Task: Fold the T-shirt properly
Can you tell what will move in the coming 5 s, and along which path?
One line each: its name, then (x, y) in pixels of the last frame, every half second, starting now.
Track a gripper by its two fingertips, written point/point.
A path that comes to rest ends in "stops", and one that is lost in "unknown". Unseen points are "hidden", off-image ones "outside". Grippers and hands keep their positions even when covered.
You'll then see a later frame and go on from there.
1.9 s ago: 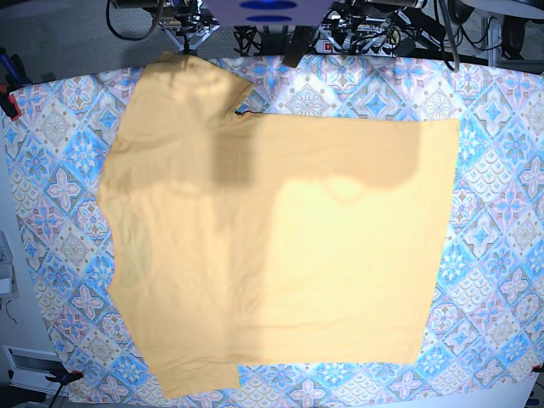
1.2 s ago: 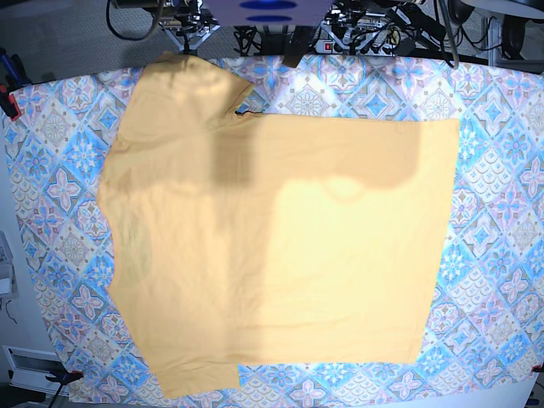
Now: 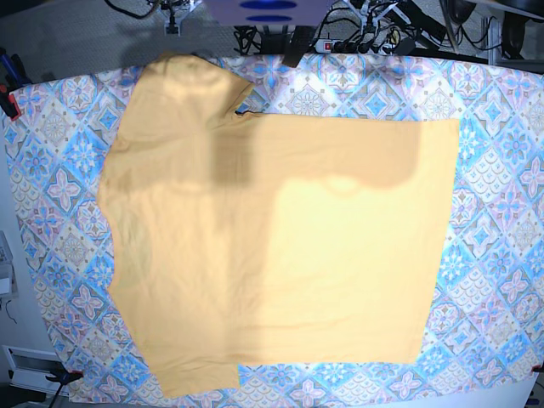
robot's left gripper: outside outside outside outside (387, 4)/(386, 4) (384, 0)/(383, 0) (388, 19)/(387, 19) (406, 55)/(405, 55) (398, 98)/(397, 99) (429, 121)/(422, 128) (421, 108)/(415, 122)
robot's right gripper: outside outside outside outside (163, 9)/(163, 9) (154, 1)/(153, 1) (153, 16)/(153, 16) (150, 35)/(150, 35) (137, 66)/(136, 66) (135, 79)/(134, 79) (135, 78)/(134, 78)

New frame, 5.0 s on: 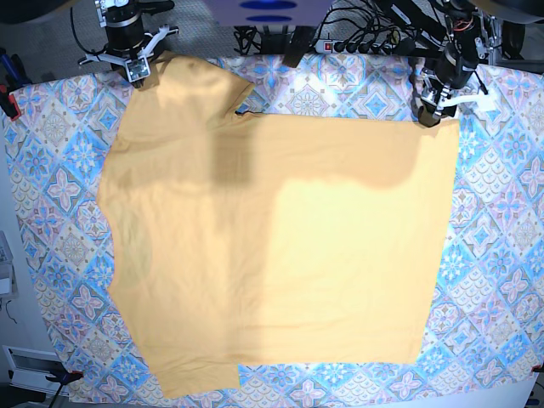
robot's left gripper: (421, 108)/(415, 122) (431, 111)/(428, 127) (432, 126)/(430, 142) (420, 133)/(420, 134) stops
robot's right gripper: (135, 78)/(134, 78) (135, 78)/(135, 78) (134, 78)/(134, 78) (135, 78)/(134, 78) (155, 71)/(144, 75) (185, 47)/(171, 56) (183, 47)/(170, 56) (181, 52)/(168, 60) (176, 73)/(161, 81) (169, 85)/(155, 92) (158, 88)/(157, 88)

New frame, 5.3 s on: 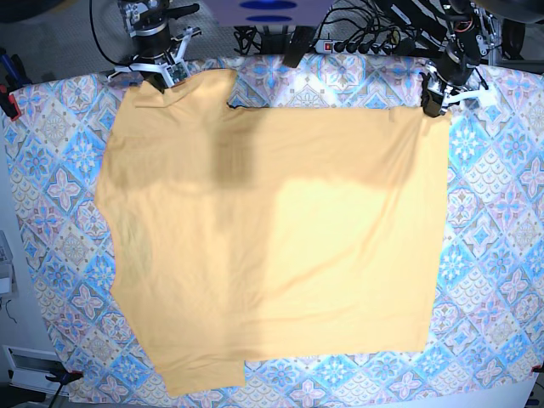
yellow T-shirt: (265, 227) (275, 209) (276, 204) (276, 199) (278, 205) (281, 225) (282, 232) stops
robot's left gripper: (422, 114)/(422, 114) (436, 98)/(435, 99) (433, 75)/(433, 76) (429, 59)/(429, 60) (454, 97)/(454, 98) (457, 146)/(457, 146) (447, 189)/(446, 190) (444, 195)/(443, 196) (444, 196)/(443, 196) (445, 185)/(437, 199) (428, 137)/(423, 151)
robot's right gripper: (157, 84)/(156, 85) (143, 70)/(143, 71) (122, 58)/(121, 58) (118, 41)/(117, 42) (112, 84)/(112, 84) (113, 142)/(112, 143) (126, 181)/(126, 182) (134, 207)/(133, 208) (157, 219)/(156, 220) (143, 218)/(133, 223) (136, 169)/(126, 174)

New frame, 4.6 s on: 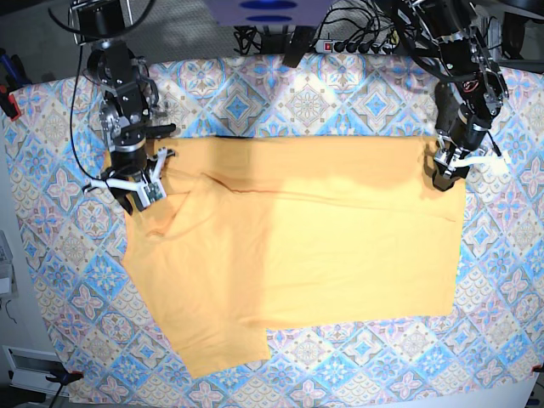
yellow T-shirt: (281, 235) (281, 235) (281, 235) (281, 235) (281, 235) (281, 235) (281, 235) (281, 235) (282, 233) (272, 217) (269, 196)
robot's left gripper: (439, 173)/(430, 186) (429, 136)/(424, 149) (427, 146)/(424, 160) (422, 156)/(422, 157) (422, 156)/(422, 157) (422, 156)/(422, 157) (422, 156)/(422, 156) (422, 156)/(422, 156) (422, 152)/(422, 153) (418, 128)/(418, 128) (417, 93)/(417, 94)
robot's right gripper: (135, 206)/(126, 210) (137, 169)/(128, 174) (137, 162)/(128, 166) (130, 141)/(120, 146) (123, 132)/(109, 137) (133, 142)/(120, 141) (129, 137)/(117, 130) (138, 146)/(127, 140) (133, 150)/(132, 150) (112, 114)/(112, 113) (107, 100)/(106, 100)

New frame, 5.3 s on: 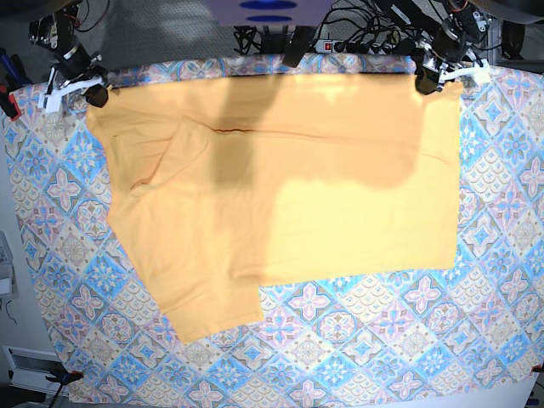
yellow T-shirt: (269, 184) (271, 179) (273, 172) (271, 168) stops
robot's left gripper: (416, 88)/(416, 89) (417, 86)/(417, 86) (417, 75)/(417, 75) (415, 72)/(415, 72) (415, 70)/(414, 71) (417, 56)/(414, 64) (400, 43)/(397, 52) (404, 70)/(399, 77) (436, 144)/(431, 151) (463, 188)/(459, 196) (469, 211)/(463, 220)
robot's right gripper: (109, 96)/(108, 95) (110, 92)/(110, 92) (112, 80)/(111, 80) (104, 78)/(103, 78) (105, 79)/(98, 75) (105, 76)/(98, 71) (92, 69)/(85, 63) (86, 94)/(78, 89) (97, 146)/(87, 144) (129, 180)/(117, 180) (128, 188)/(116, 188)

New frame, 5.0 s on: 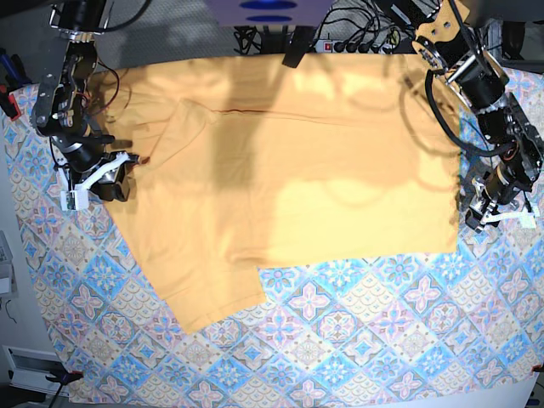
robot's left gripper: (469, 211)/(463, 220) (463, 202)/(457, 211) (453, 198)/(447, 208) (434, 201)/(429, 207) (427, 198)/(426, 198) (424, 179)/(424, 180) (425, 177)/(424, 177) stops
robot's right gripper: (128, 188)/(116, 188) (128, 187)/(116, 187) (132, 186)/(120, 186) (132, 186)/(120, 186) (130, 194)/(118, 194) (128, 221)/(109, 218) (141, 226)/(121, 223) (151, 220)/(134, 220) (154, 216)/(147, 217) (154, 224)/(139, 224) (147, 225)/(141, 225)

